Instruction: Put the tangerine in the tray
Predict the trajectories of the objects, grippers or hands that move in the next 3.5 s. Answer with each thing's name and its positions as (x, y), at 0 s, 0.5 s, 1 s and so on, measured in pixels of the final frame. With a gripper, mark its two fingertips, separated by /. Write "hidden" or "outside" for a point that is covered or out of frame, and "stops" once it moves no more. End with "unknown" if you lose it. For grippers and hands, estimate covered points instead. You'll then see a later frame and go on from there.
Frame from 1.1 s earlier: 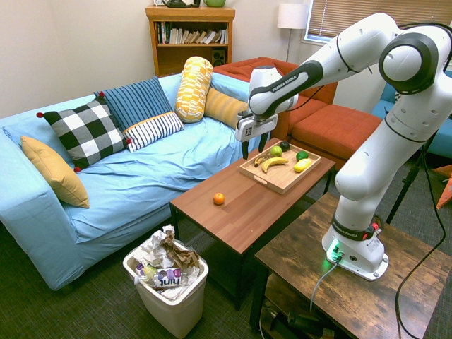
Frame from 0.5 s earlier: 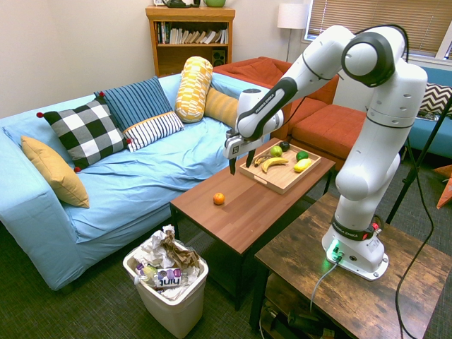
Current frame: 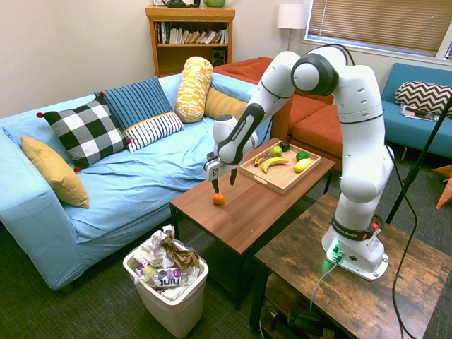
orange tangerine: (219, 199) (219, 199) (219, 199) (220, 198) (234, 175) (250, 161) (269, 165) (280, 168)
robot gripper: (218, 193)/(232, 185) (210, 202)/(225, 194) (208, 205)/(223, 196) (215, 202)/(224, 196) (229, 177)/(238, 173) (245, 162)/(254, 159) (265, 166)/(274, 164) (275, 169)/(285, 167)

